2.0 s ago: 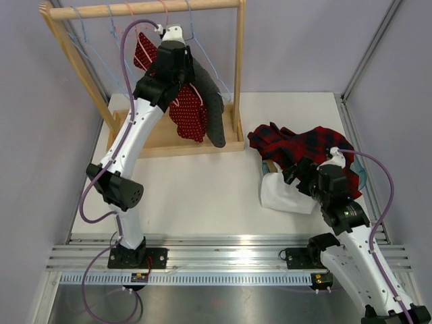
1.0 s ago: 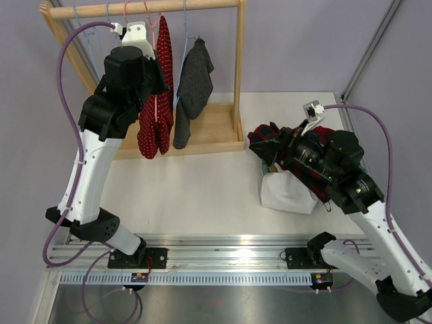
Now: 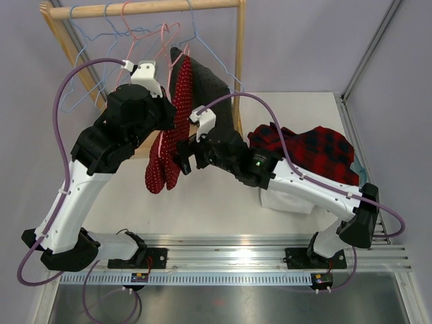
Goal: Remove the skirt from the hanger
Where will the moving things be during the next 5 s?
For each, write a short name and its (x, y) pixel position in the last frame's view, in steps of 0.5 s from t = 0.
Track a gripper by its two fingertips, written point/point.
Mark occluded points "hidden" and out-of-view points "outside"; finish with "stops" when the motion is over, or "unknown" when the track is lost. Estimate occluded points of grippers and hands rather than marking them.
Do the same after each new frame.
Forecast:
red polka-dot skirt: (171, 130) (174, 130) (173, 140) (210, 190) (296, 151) (297, 155) (287, 159) stops
dark grey dotted skirt: (203, 95) (198, 91) (204, 93) (191, 91) (201, 92) (193, 90) (195, 90) (199, 88) (196, 91) (200, 88) (202, 85)
pink wire hanger: (172, 86) (167, 88) (154, 93) (143, 88) (155, 85) (162, 64) (154, 54) (161, 55) (167, 57) (166, 56) (160, 55)
blue wire hanger: (206, 57) (203, 57) (204, 57) (197, 57) (201, 57) (194, 57) (194, 57) (194, 55) (191, 55) (193, 55) (198, 55)
robot's left gripper: (175, 109)/(176, 109) (174, 112)/(174, 112) (156, 114)/(156, 114) (148, 108)/(149, 108) (159, 106)/(160, 106) (159, 71)/(159, 71) (160, 57)/(160, 57) (167, 74)/(168, 74) (147, 72)/(173, 67) (177, 63)/(203, 60) (201, 71)/(201, 71)
robot's right gripper: (175, 158)/(197, 144) (177, 148)/(177, 148) (201, 184)/(201, 184) (234, 160)/(234, 160) (329, 87)/(329, 87) (316, 127)/(329, 133) (289, 152)/(309, 163) (288, 152)/(307, 164) stops

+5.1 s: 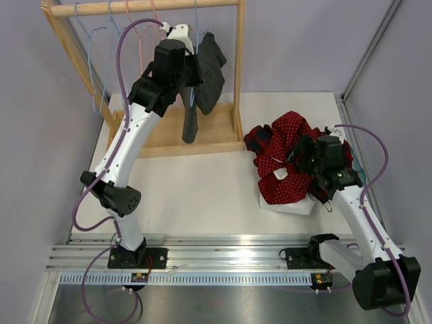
dark grey dotted skirt: (203, 84) (207, 89) (199, 90) (206, 107) (203, 103) (211, 108) (233, 112) (268, 110) (305, 145) (300, 170) (291, 181)
blue wire hanger: (198, 55) (195, 57) (188, 64) (190, 73) (186, 71) (189, 75) (191, 87) (182, 92) (160, 85) (169, 77) (189, 59)
robot's left gripper: (200, 71)/(201, 71) (195, 71)/(196, 71) (190, 80)/(190, 80) (188, 94)/(188, 94) (188, 94)/(188, 94) (189, 96)/(190, 96) (173, 106)/(174, 106) (167, 112)/(168, 112) (152, 107)/(152, 107) (160, 98)/(161, 98) (181, 71)/(181, 71)
robot's right gripper: (287, 155)/(307, 166) (281, 130)/(301, 137) (224, 125)/(244, 121) (211, 121)/(231, 120) (209, 120)/(226, 121) (214, 110)/(214, 110) (284, 131)/(284, 131) (343, 113)/(343, 113) (375, 106)/(375, 106) (330, 133)/(330, 133) (281, 155)/(300, 164)

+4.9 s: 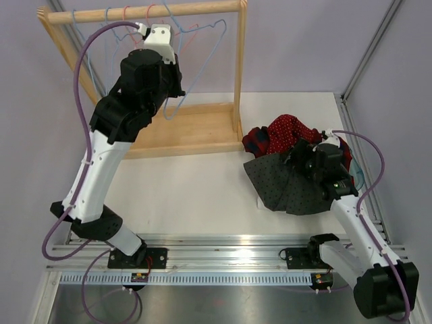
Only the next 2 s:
pink wire hanger: (165, 61) (162, 59) (157, 62) (163, 62) (155, 62)
blue wire hanger: (189, 59) (186, 55) (175, 62) (183, 61) (177, 61)
robot's left gripper: (179, 75)/(180, 75) (183, 72)/(183, 72) (159, 94)/(185, 95) (125, 158)/(152, 160) (119, 177)/(145, 175)
robot's right gripper: (282, 155)/(301, 164) (282, 162)/(300, 170) (285, 158)/(303, 165) (300, 145)/(320, 150) (308, 157)/(328, 159)

